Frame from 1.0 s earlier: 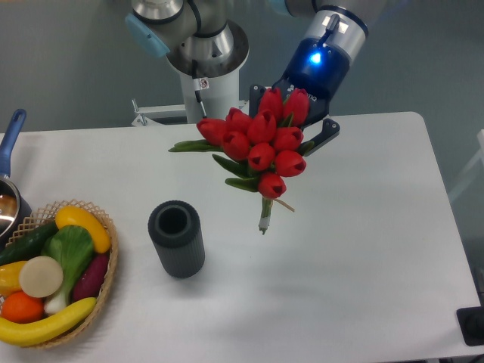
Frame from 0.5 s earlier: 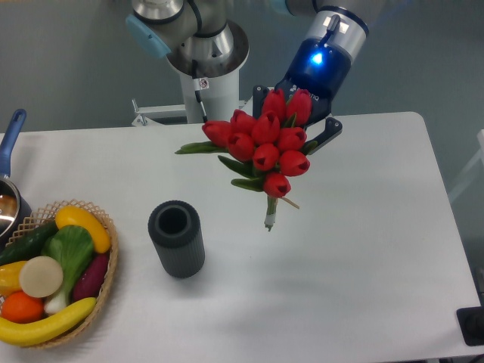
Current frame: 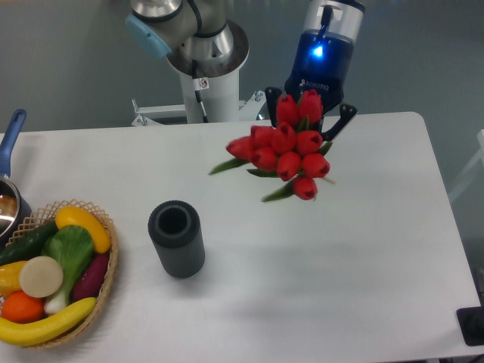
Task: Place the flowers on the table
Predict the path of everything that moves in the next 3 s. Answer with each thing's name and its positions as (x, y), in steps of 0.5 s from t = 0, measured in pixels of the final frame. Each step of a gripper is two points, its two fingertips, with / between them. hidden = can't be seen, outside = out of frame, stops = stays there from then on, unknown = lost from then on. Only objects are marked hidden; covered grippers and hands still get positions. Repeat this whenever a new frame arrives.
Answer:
red tulip bouquet: (284, 149) (302, 176) (308, 193) (308, 207) (307, 222) (306, 227) (306, 227)
gripper: (305, 164)/(284, 158) (329, 170)/(310, 166) (330, 185)/(315, 180) (325, 203)/(311, 195) (326, 215)/(310, 207) (340, 222)/(304, 203) (347, 215)/(303, 202)

